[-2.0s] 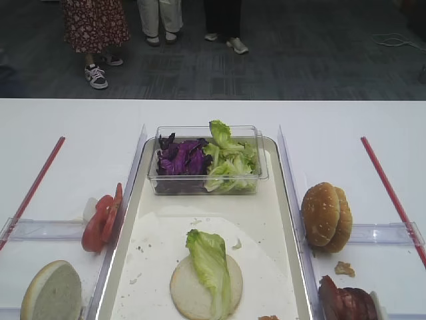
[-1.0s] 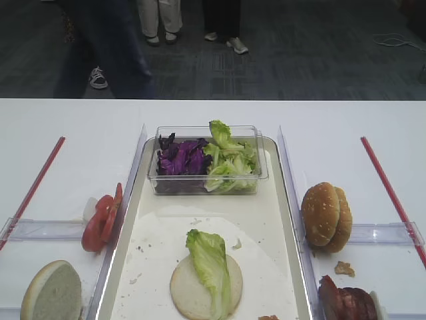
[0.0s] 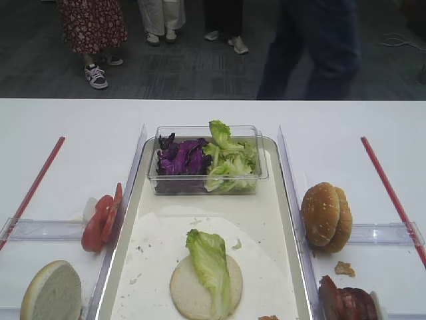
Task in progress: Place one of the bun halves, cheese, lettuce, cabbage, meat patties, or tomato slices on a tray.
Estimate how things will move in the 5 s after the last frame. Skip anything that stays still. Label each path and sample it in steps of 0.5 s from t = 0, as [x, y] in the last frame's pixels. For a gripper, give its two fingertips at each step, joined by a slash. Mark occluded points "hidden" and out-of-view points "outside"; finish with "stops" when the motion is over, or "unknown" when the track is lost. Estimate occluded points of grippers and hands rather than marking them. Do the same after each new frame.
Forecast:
robot's right gripper: outside outside outside outside outside outside outside outside [396, 250]/outside [354, 260]/[388, 260] [323, 292]/[355, 288]

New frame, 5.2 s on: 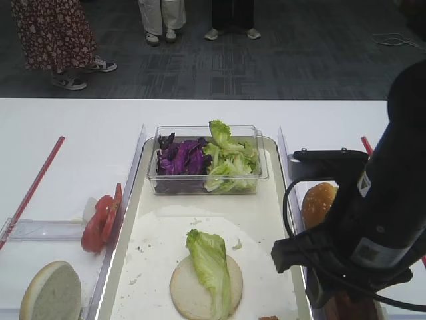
round pink meat slice: [330, 301] [330, 301] [330, 301] [331, 302] [332, 302] [333, 302] [335, 299] [339, 293] [346, 286] [347, 282] [340, 270]
robot's right gripper: [314, 301]/[346, 296] [309, 302]/[337, 297] [314, 303]/[333, 299] [323, 301]/[333, 299] [327, 302]/[334, 300] [328, 297]/[334, 296] [334, 295]/[341, 293] [341, 285]/[348, 283] [349, 276]/[356, 275] [348, 275]/[355, 274] [348, 265]/[355, 264]

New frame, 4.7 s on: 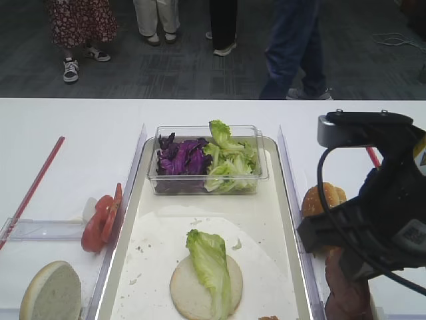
round pink meat slice: [347, 280] [334, 261] [286, 258] [228, 261] [201, 269] [203, 270] [206, 270] [206, 272] [207, 273] [214, 277] [215, 278]
robot's right gripper: [347, 274]/[354, 273] [343, 253]/[350, 252] [290, 245]/[296, 245] [232, 245]/[236, 246] [210, 253]/[213, 255] [207, 258]/[210, 259] [215, 256]/[218, 258] [211, 254]/[214, 256] [215, 259]/[218, 261] [203, 250]/[225, 265] [205, 241]/[228, 256]

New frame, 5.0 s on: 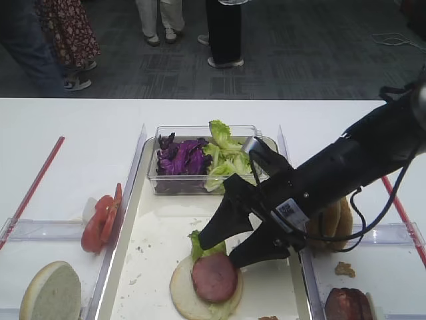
robot's right gripper: [205, 241]/[228, 256] [207, 231]/[230, 246] [212, 225]/[237, 240] [222, 230]/[246, 243] [237, 201]/[263, 210] [259, 185]/[287, 189] [304, 196]/[331, 194] [323, 195]/[350, 191] [359, 184]/[387, 182] [413, 177]/outside [418, 176]/outside

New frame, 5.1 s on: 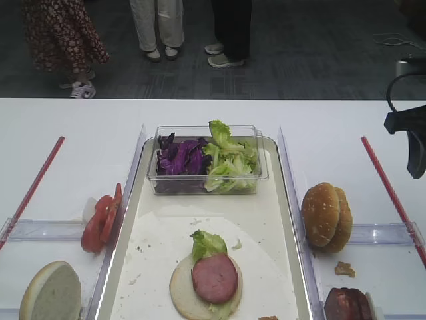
robot's right gripper: [418, 173]/outside outside outside outside outside outside outside outside stops

